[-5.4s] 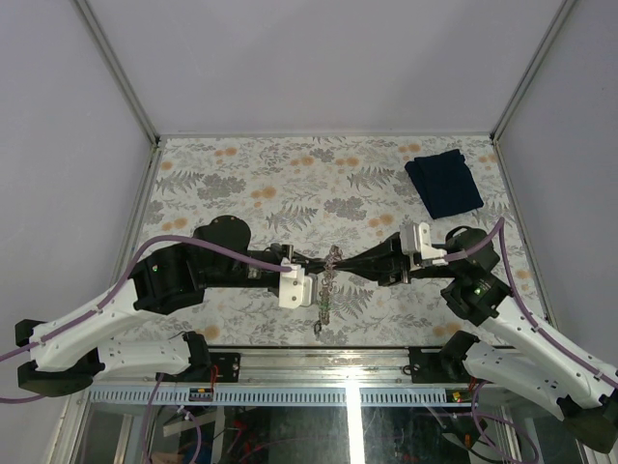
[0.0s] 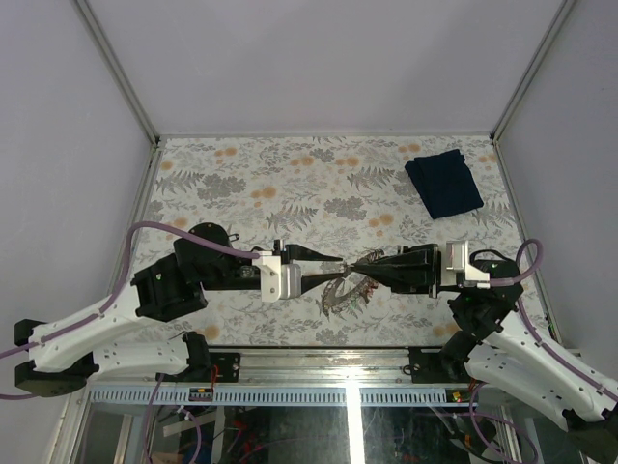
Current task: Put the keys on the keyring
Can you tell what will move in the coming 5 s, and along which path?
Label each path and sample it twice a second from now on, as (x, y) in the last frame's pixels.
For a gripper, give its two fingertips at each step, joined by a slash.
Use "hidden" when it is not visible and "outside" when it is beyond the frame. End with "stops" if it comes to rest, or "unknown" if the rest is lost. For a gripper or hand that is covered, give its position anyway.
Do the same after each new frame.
robot's left gripper: (345, 262)/(346, 273) (345, 261)/(345, 271) (347, 264)/(347, 275) (349, 270)/(349, 272) (344, 269)/(344, 270) (326, 274)/(326, 274) (308, 271)/(308, 271) stops
robot's right gripper: (352, 265)/(352, 265) (351, 269)/(351, 269) (351, 269)/(351, 269) (349, 268)/(349, 268) (353, 268)/(354, 255) (341, 267)/(342, 255) (329, 277)/(329, 265) (322, 275)/(321, 263) (314, 277)/(314, 267) (312, 273)/(312, 267) (311, 270)/(311, 270)

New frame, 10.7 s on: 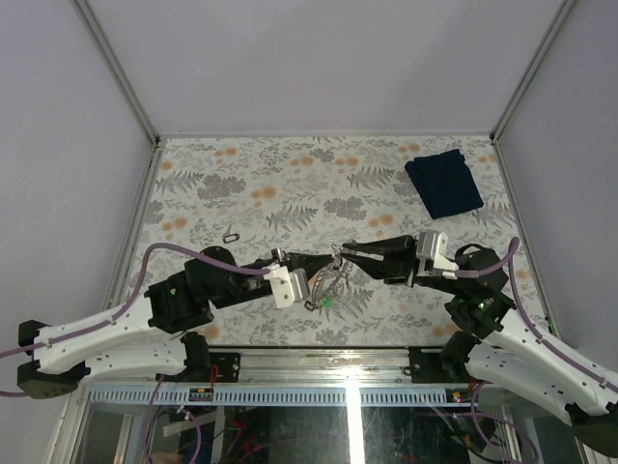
large metal keyring with keys: (328, 279) (329, 276) (330, 272) (331, 268) (332, 264) (333, 260) (334, 257) (335, 253) (336, 249) (336, 245) (337, 242)
robot's left gripper: (334, 258)/(334, 258) (332, 258)/(333, 259) (331, 260)/(331, 260) (332, 263)/(332, 263) (334, 264)/(334, 264) (333, 262)/(333, 263) (331, 250)/(338, 273) (333, 242)/(343, 260) (336, 244)/(338, 246) (335, 238)/(337, 240) (330, 232)/(332, 234)
robot's right gripper: (341, 252)/(343, 245) (343, 263)/(344, 253) (334, 268)/(336, 255) (336, 264)/(337, 251) (334, 262)/(335, 254) (334, 258)/(334, 258) (339, 248)/(339, 248) (342, 240)/(342, 240) (344, 238)/(344, 238) (347, 231)/(347, 231) (349, 229)/(349, 229)

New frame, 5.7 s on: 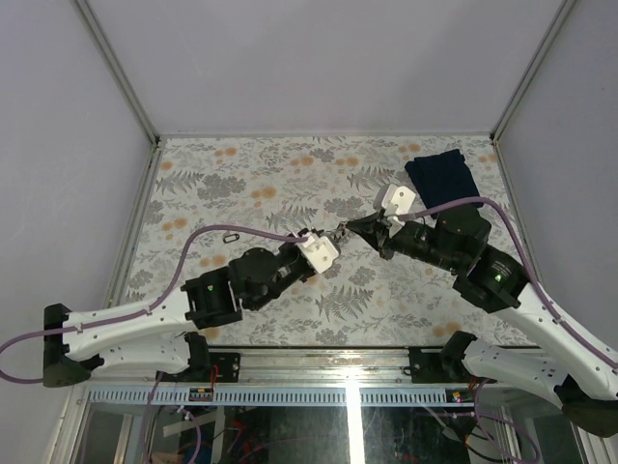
large metal keyring with keys: (329, 246) (331, 255) (333, 265) (335, 274) (336, 284) (338, 292) (316, 282) (309, 275) (297, 266) (280, 256) (279, 255)
robot's left gripper: (325, 232)/(331, 239) (332, 259)/(335, 268) (344, 274)/(345, 286) (347, 274)/(348, 283) (348, 279)/(348, 279) (333, 273)/(333, 273) (327, 267)/(327, 267) (317, 259)/(318, 259) (289, 244)/(289, 244) (277, 235)/(277, 235) (270, 234)/(270, 235)
robot's right gripper: (347, 224)/(347, 224) (349, 251)/(349, 251) (349, 274)/(349, 274) (348, 278)/(348, 278) (347, 279)/(347, 279) (349, 266)/(350, 255) (339, 259)/(339, 251) (339, 229)/(344, 217) (317, 209)/(328, 204) (252, 224)/(264, 220) (226, 228)/(236, 226)

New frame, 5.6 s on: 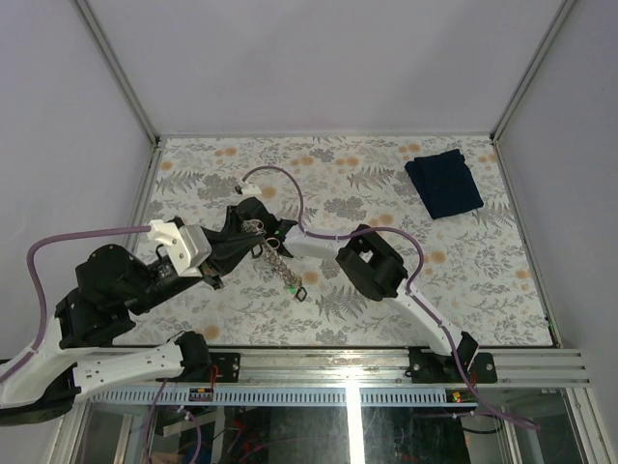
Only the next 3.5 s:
large metal keyring with keys: (273, 257) (271, 257) (262, 260) (264, 259) (269, 259) (290, 264) (317, 273) (339, 281)
key with black tag: hidden hidden hidden hidden hidden (331, 223) (343, 236) (355, 249)
robot's left gripper: (264, 236)/(265, 236) (262, 237)/(262, 237) (260, 237)/(260, 238) (260, 238)/(260, 238) (262, 238)/(262, 238) (285, 241)/(285, 242) (318, 257)/(318, 257) (340, 271)/(340, 271)
robot's right gripper: (224, 234)/(234, 233) (221, 237)/(230, 235) (221, 238)/(227, 237) (225, 238)/(225, 238) (262, 242)/(262, 242) (319, 216)/(319, 216) (357, 220)/(357, 220) (355, 250)/(355, 250)

